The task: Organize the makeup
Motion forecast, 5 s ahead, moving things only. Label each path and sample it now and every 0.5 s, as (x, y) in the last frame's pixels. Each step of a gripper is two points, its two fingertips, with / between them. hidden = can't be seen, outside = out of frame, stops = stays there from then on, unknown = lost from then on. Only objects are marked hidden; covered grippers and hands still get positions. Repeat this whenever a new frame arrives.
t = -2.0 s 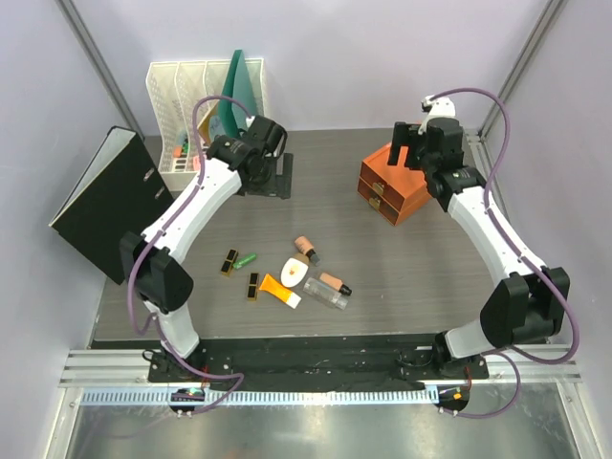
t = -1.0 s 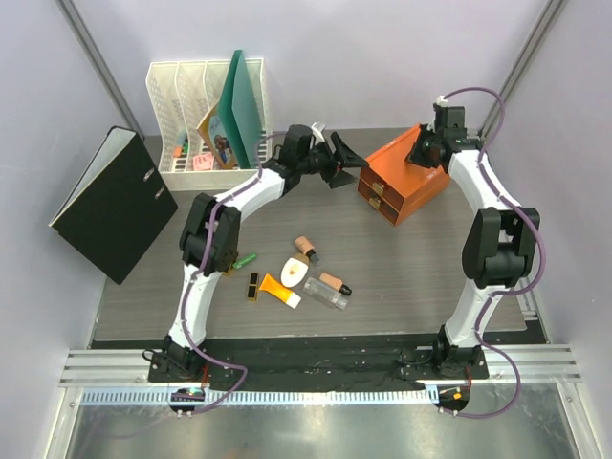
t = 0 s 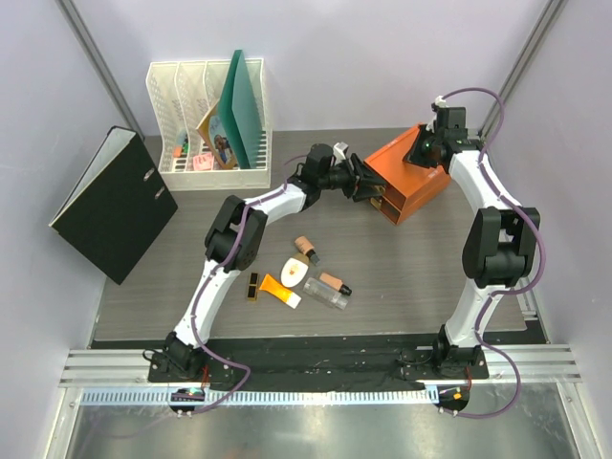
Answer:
clear drawer with gold handle: (402, 172) (402, 172) (402, 171) (386, 183) (376, 190) stops
robot's left gripper: (382, 193)/(387, 184) (378, 195)/(384, 185) (384, 188)/(386, 184) (363, 200)/(366, 196) (347, 214)/(347, 214) (319, 221)/(335, 218) (291, 235)/(312, 235) (298, 242)/(319, 239) (293, 246)/(315, 243) (301, 249)/(317, 245) (303, 243)/(314, 241)
robot's right gripper: (404, 160)/(404, 160) (403, 160)/(403, 160) (402, 158)/(402, 158) (402, 158)/(402, 158) (400, 158)/(400, 158) (399, 158)/(399, 158) (397, 158)/(397, 158) (395, 158)/(395, 158) (388, 157)/(388, 157) (382, 159)/(382, 159) (379, 159)/(379, 159)

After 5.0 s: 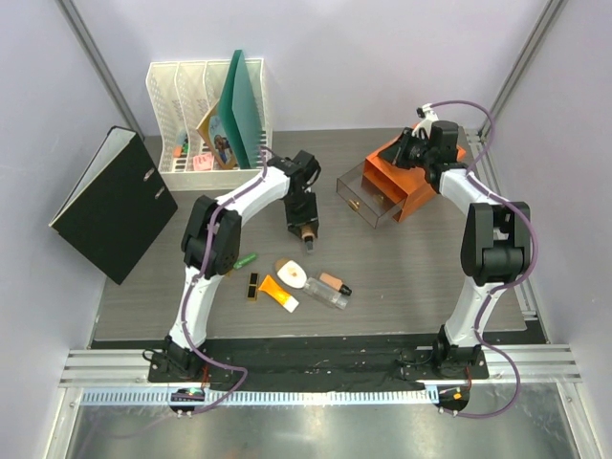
foundation bottle with grey cap: (308, 236) (338, 185) (370, 169) (379, 185) (384, 187) (385, 188) (388, 199) stops
clear plastic bottle: (326, 294) (326, 294) (326, 294) (326, 294) (326, 294) (326, 294) (326, 294) (323, 296) (320, 296) (343, 260) (378, 203)
robot's left gripper: (305, 238)/(316, 235) (342, 175)/(351, 170) (372, 169)/(380, 163) (377, 183)/(388, 174) (368, 186)/(382, 180) (307, 229)/(327, 239) (312, 279)/(325, 299) (313, 286)/(324, 304) (316, 296)/(322, 307) (336, 260)/(343, 271) (378, 188)/(390, 190)

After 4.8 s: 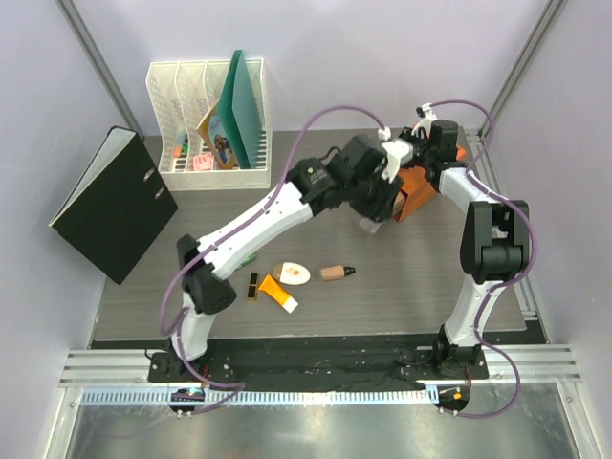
clear plastic bottle: (378, 209) (378, 192) (376, 188) (372, 198) stops
foundation bottle with black cap: (337, 273) (337, 273) (337, 273) (337, 273) (337, 273) (337, 273) (335, 274) (331, 273) (342, 241) (358, 201) (371, 184)
robot's left gripper: (378, 205)/(390, 213) (366, 171)/(376, 168) (378, 182)/(389, 177) (371, 182)/(389, 176) (334, 217)/(355, 228) (325, 259)/(343, 274) (335, 269)/(342, 275) (323, 272)/(336, 284) (323, 273)/(328, 278) (355, 194)/(362, 198) (370, 186)/(377, 185)

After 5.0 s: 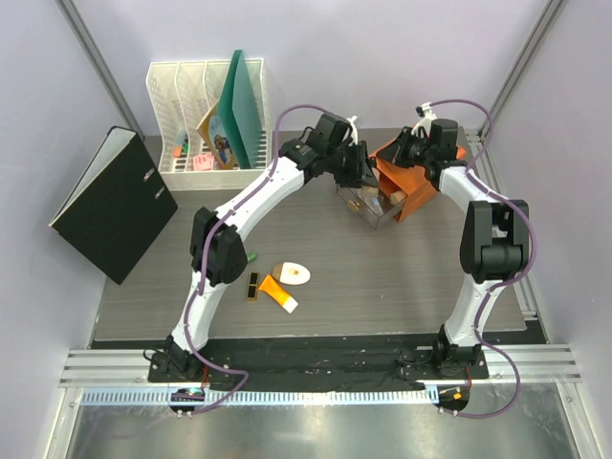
clear drawer with gold handle: (376, 190) (376, 190) (376, 190) (376, 190) (391, 181) (405, 172) stops
clear plastic bottle: (370, 198) (369, 199) (367, 200) (366, 200) (381, 190) hidden hidden hidden hidden hidden hidden
foundation bottle with black cap: (371, 185) (378, 190) (381, 192) (381, 192) hidden hidden hidden hidden hidden hidden hidden
robot's left gripper: (371, 186)/(378, 185) (377, 189)/(388, 185) (375, 185)/(385, 182) (344, 207)/(344, 207) (368, 196)/(368, 196) (387, 184)/(387, 184) (367, 203)/(377, 194) (361, 196)/(372, 187) (364, 209)/(375, 199) (373, 205)/(383, 195) (373, 206)/(383, 196)

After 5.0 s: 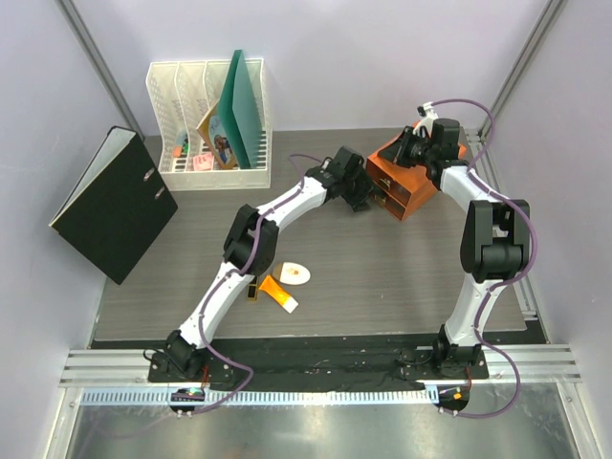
clear drawer with gold handle: (404, 185) (398, 190) (384, 200) (369, 207) stops
robot's left gripper: (372, 206)/(383, 196) (372, 206)/(379, 200) (350, 219)/(357, 214) (331, 226)/(343, 220) (307, 229)/(329, 227) (262, 252)/(289, 256) (240, 253)/(267, 254) (269, 229)/(295, 228) (310, 224)/(323, 222) (306, 224)/(326, 219) (230, 246)/(255, 244)

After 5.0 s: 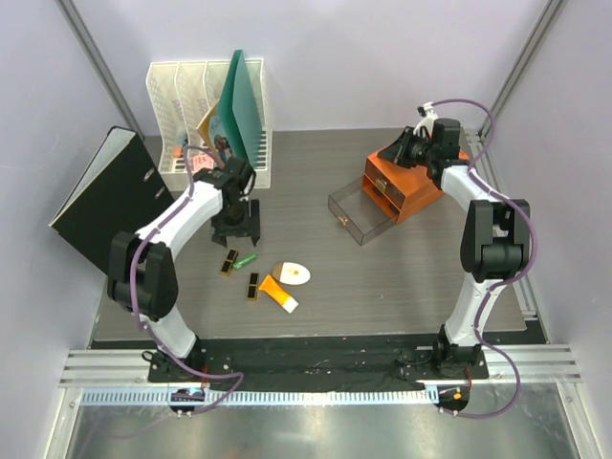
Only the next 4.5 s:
black and gold lipstick: (229, 262) (229, 262) (229, 262) (249, 235) (316, 190) (360, 191) (375, 210) stops
robot's left gripper: (230, 246)/(255, 244) (222, 260)/(242, 260) (224, 258)/(238, 258) (229, 258)/(235, 257) (311, 185)/(317, 184) (361, 189)/(365, 187) (357, 194)/(369, 188) (280, 224)/(297, 224) (242, 276)/(256, 276) (243, 287)/(258, 287)

